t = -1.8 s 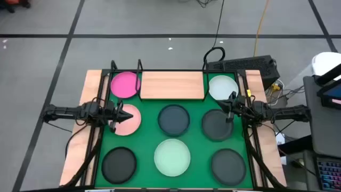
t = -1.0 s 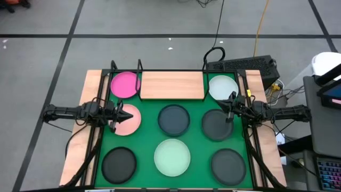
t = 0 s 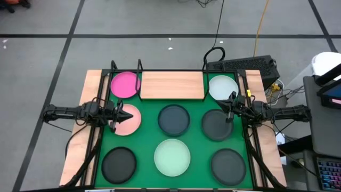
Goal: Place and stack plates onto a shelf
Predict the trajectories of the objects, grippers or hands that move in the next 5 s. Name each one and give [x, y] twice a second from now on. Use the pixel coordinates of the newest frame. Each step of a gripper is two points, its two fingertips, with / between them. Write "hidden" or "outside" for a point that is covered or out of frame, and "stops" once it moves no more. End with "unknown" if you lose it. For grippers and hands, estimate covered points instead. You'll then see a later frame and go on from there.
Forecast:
robot's right gripper: [215, 101]/[215, 101] [215, 101]/[215, 101] [215, 101]/[215, 101] [215, 101]/[215, 101] [217, 98]/[217, 98] [214, 97]/[214, 97] [206, 98]/[206, 98] [211, 99]/[213, 95] [215, 97]/[218, 94] stops

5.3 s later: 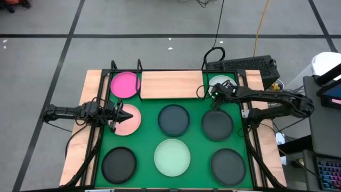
white plate: [223, 88] [223, 88] [225, 87] [230, 82] [220, 58] [191, 59] [186, 77] [189, 81] stops
robot's right gripper: [214, 98]/[217, 94] [216, 103]/[218, 100] [219, 99]/[219, 99] [217, 91]/[217, 91] [211, 68]/[211, 68] [184, 75]/[184, 75] [180, 89]/[180, 89] [181, 92]/[182, 92] [180, 95]/[181, 93] [181, 95]/[182, 91] [195, 111]/[195, 107]

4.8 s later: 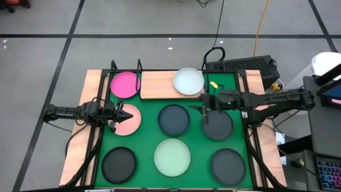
robot's left gripper: [133, 117]/[133, 117] [133, 117]/[133, 117] [131, 115]/[131, 115] [127, 107]/[127, 107] [141, 104]/[141, 104] [150, 108]/[150, 108] [152, 111]/[152, 111] [153, 117]/[153, 117] [164, 125]/[163, 128] [164, 130]/[162, 133] [164, 129]/[162, 132]
robot's right gripper: [189, 106]/[189, 102] [202, 114]/[201, 110] [203, 117]/[203, 113] stops

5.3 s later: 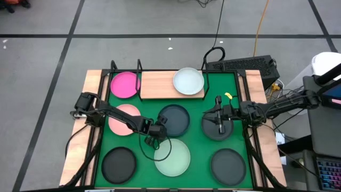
dark blue plate: [174, 120] [176, 110] [180, 98] [185, 76] [189, 78] stops
robot's left gripper: [164, 130]/[162, 133] [166, 130]/[165, 131] [173, 111]/[173, 112] [179, 88]/[179, 88] [183, 88]/[182, 89] [182, 88]/[182, 89] [184, 87]/[182, 92] [183, 84]/[183, 90] [175, 87]/[175, 95] [166, 99]/[167, 107] [166, 101]/[166, 109]
robot's right gripper: [203, 117]/[203, 113] [203, 117]/[203, 113] [204, 116]/[203, 112] [208, 113]/[208, 109] [209, 112]/[208, 108] [209, 112]/[208, 108] [209, 112]/[208, 108] [208, 111]/[208, 107] [206, 113]/[206, 110] stops

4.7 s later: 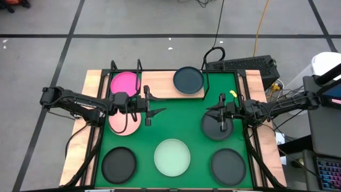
dark grey plate: [217, 125] [217, 125] [217, 125] [217, 125] [217, 125] [217, 122] [208, 117] [195, 110] [189, 85] [188, 76] [188, 79]
robot's right gripper: [206, 113]/[206, 109] [205, 115]/[205, 111] [204, 114]/[204, 111] [203, 123]/[203, 120] [205, 137]/[205, 134] [208, 136]/[208, 133] [207, 134]/[207, 133] [196, 124]/[196, 124] [187, 94]/[187, 94] [184, 89]/[184, 89] [184, 90]/[184, 88]

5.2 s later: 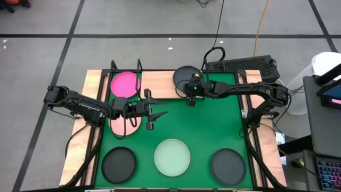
robot's left gripper: [167, 103]/[168, 112] [167, 103]/[167, 111] [167, 102]/[168, 111] [168, 104]/[169, 112] [164, 95]/[166, 103] [148, 101]/[151, 107] [128, 100]/[132, 105] [127, 94]/[131, 98] [125, 92]/[128, 96] [123, 94]/[127, 98] [123, 95]/[127, 99]
robot's right gripper: [184, 90]/[184, 88] [184, 93]/[185, 90] [191, 109]/[192, 106] [198, 120]/[198, 117] [200, 129]/[200, 125] stops

